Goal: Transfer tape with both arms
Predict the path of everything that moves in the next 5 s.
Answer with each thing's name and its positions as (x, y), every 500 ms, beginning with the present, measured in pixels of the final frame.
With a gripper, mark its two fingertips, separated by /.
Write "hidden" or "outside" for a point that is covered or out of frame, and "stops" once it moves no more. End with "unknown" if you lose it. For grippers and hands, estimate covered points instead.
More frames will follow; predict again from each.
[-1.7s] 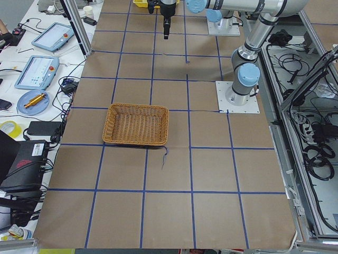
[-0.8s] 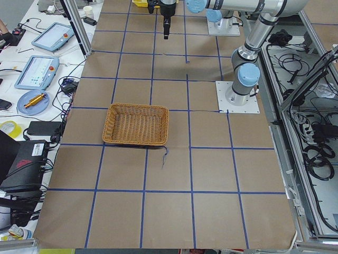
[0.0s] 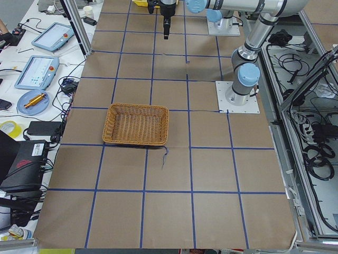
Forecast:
yellow tape roll: hidden hidden hidden (146, 29) (149, 44) (151, 53) (152, 55) (153, 56) (153, 56) (151, 56) (149, 58)
left gripper: outside outside outside (147, 32)/(146, 30) (151, 48)/(150, 45) (151, 45)/(150, 43) (147, 23)/(147, 21) (145, 12)/(145, 10) outside outside outside
right gripper: (166, 39)/(166, 36) (166, 39)/(166, 36) (166, 39)/(166, 36) (166, 39)/(166, 36) (166, 39)/(166, 36) (165, 42)/(165, 39) (162, 47)/(164, 44) (159, 53)/(162, 50) (155, 57)/(160, 56) (154, 59)/(158, 57) (153, 61)/(154, 59)

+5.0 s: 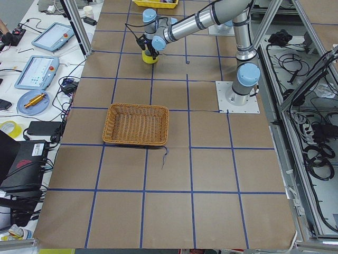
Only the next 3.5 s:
yellow tape roll: (150, 56) (143, 78) (137, 100) (134, 113) (133, 123) (132, 128) stops
right gripper: (154, 59)/(155, 57) (143, 82)/(145, 80) (132, 106)/(135, 102) (129, 110)/(132, 107) (128, 109)/(132, 106) (136, 91)/(139, 88) (155, 56)/(156, 53) (166, 37)/(166, 34)

